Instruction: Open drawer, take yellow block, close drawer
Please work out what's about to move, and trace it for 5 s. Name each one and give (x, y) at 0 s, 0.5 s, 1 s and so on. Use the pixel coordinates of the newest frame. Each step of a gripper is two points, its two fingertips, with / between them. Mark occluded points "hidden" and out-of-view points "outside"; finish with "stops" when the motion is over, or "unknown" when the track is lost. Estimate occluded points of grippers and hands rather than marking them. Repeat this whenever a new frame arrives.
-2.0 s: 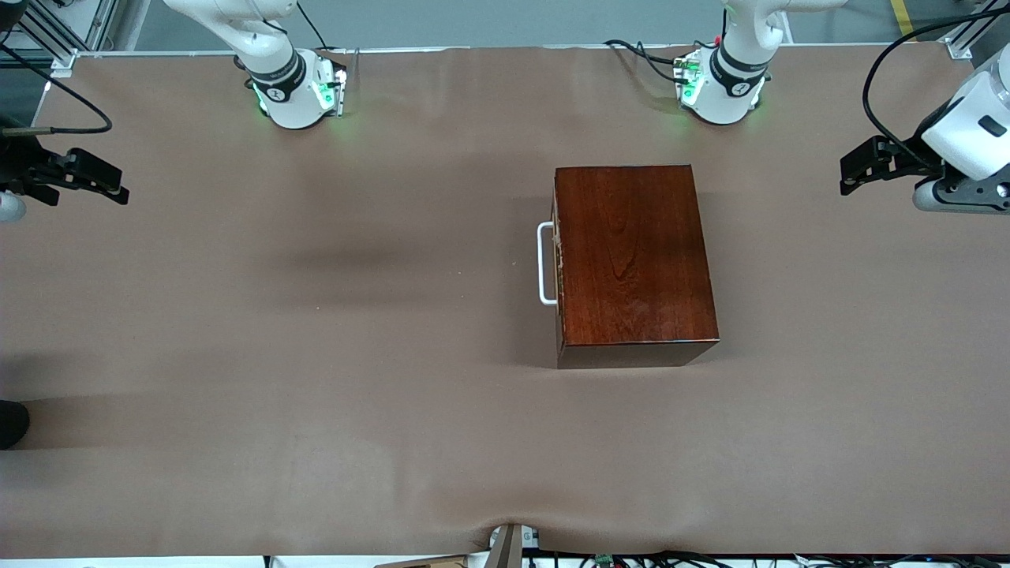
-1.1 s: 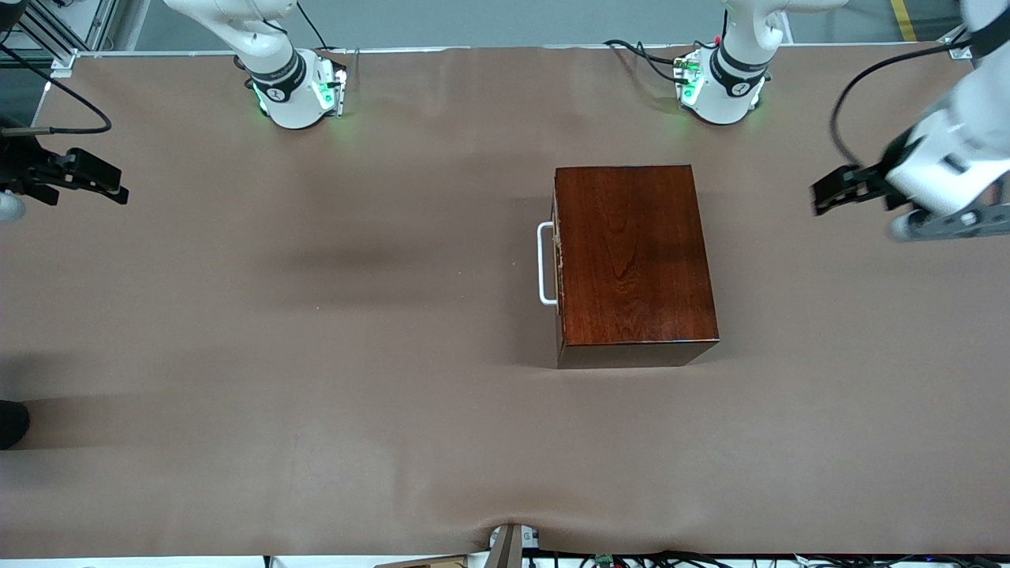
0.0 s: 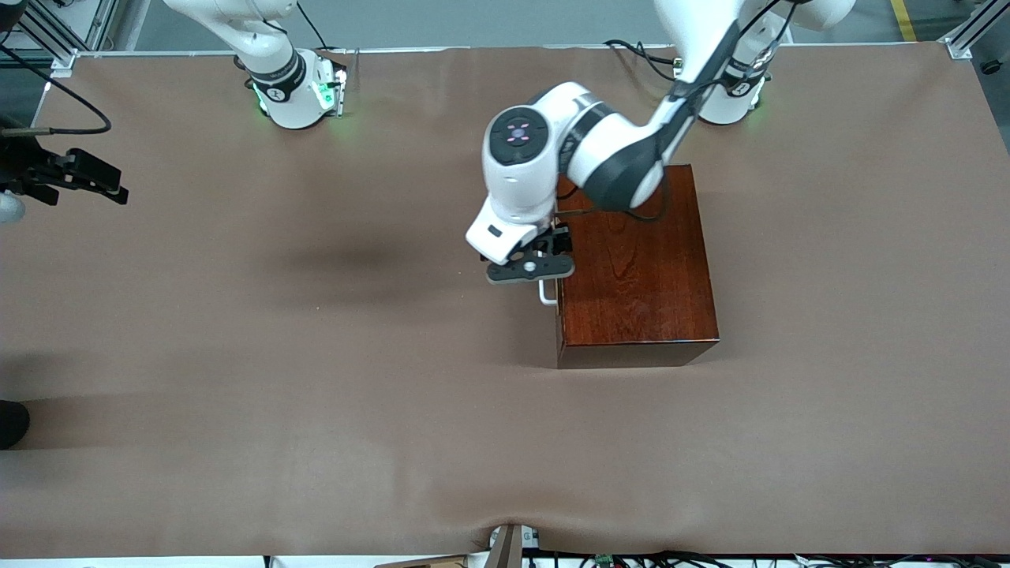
wooden drawer with white handle: (620, 263) (620, 263) (619, 264) (603, 264) (586, 265) (562, 265) (543, 265) stops
yellow block: hidden hidden hidden hidden (565, 298) (539, 298) (518, 299) stops
robot's left gripper: (501, 264)/(550, 258) (503, 268)/(549, 264) (498, 265)/(542, 263) (492, 267)/(536, 265) (462, 271)/(506, 269) (439, 269)/(484, 270) (408, 259)/(454, 263) (410, 269)/(462, 269) (582, 357)/(632, 337) (732, 360)/(782, 342) (799, 299)/(856, 291)
robot's right gripper: (59, 199)/(123, 198) (59, 199)/(123, 198) (59, 199)/(123, 198) (59, 199)/(123, 198) (59, 199)/(123, 198) (58, 199)/(122, 198) (57, 196)/(120, 196) (56, 196)/(120, 196) (189, 187)/(248, 194) (340, 185)/(385, 215) (424, 244)/(433, 294)

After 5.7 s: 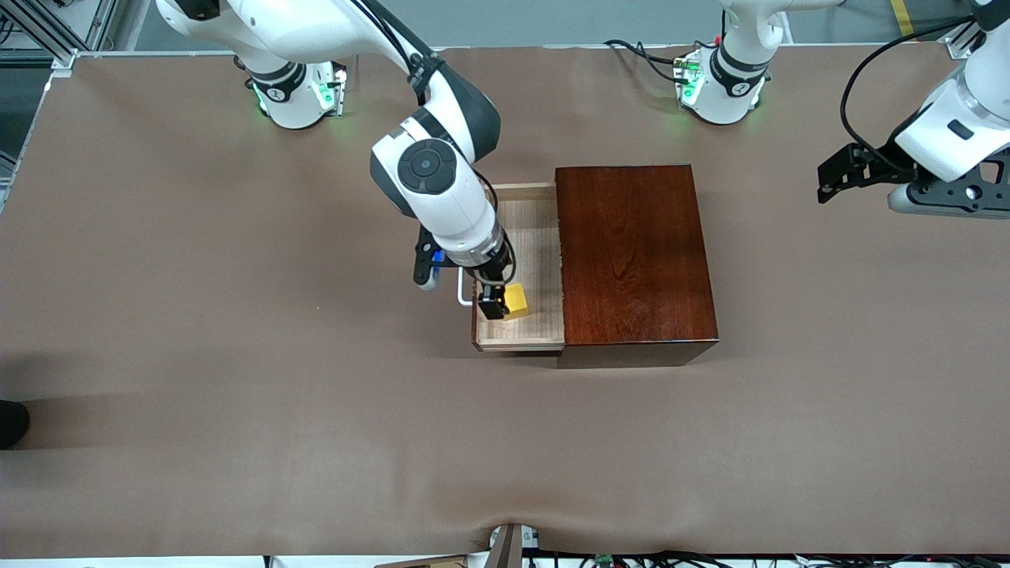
wooden drawer with white handle: (540, 265) (540, 265) (540, 265) (540, 265) (540, 265) (540, 265) (540, 265) (540, 265) (540, 265) (543, 264) (564, 263)
yellow block: (511, 300) (511, 300) (512, 299) (490, 295) (391, 281) (274, 273) (144, 301) (86, 337) (94, 384) (97, 410) (98, 404)
robot's left gripper: (822, 198)/(888, 203) (838, 189)/(904, 197) (839, 187)/(905, 195) (831, 197)/(896, 201) (797, 216)/(859, 212) (638, 263)/(689, 241) (499, 278)/(538, 247) (453, 273)/(471, 234) (455, 279)/(458, 239) (474, 273)/(475, 232) (485, 271)/(486, 230)
robot's right gripper: (506, 265)/(504, 310) (509, 270)/(510, 313) (511, 279)/(513, 315) (510, 281)/(513, 305) (469, 242)/(478, 269) (260, 264)/(282, 286) (88, 288)/(117, 297) (66, 341)/(95, 345) (80, 397)/(107, 397) (83, 410)/(109, 409) (84, 404)/(109, 404)

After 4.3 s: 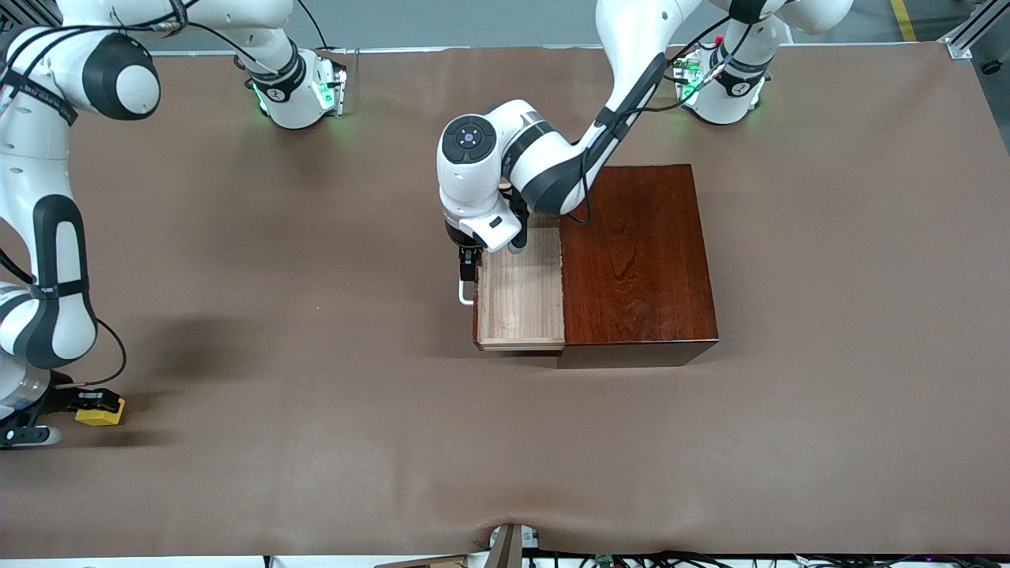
wooden drawer with white handle: (540, 265) (549, 263) (584, 263) (609, 263) (620, 263) stops
robot's left gripper: (468, 274)/(470, 233) (477, 271)/(479, 230) (513, 276)/(513, 234) (540, 279)/(537, 237) (555, 281)/(551, 238) (555, 281)/(551, 238) (555, 288)/(556, 241) (666, 342)/(665, 289) (826, 368)/(827, 310) (885, 311)/(908, 261) (876, 231)/(929, 206)
robot's right gripper: (87, 409)/(113, 408) (82, 410)/(108, 409) (89, 395)/(114, 396) (82, 391)/(119, 397) outside/(52, 366) outside/(59, 283) (47, 230)/(111, 231) stops

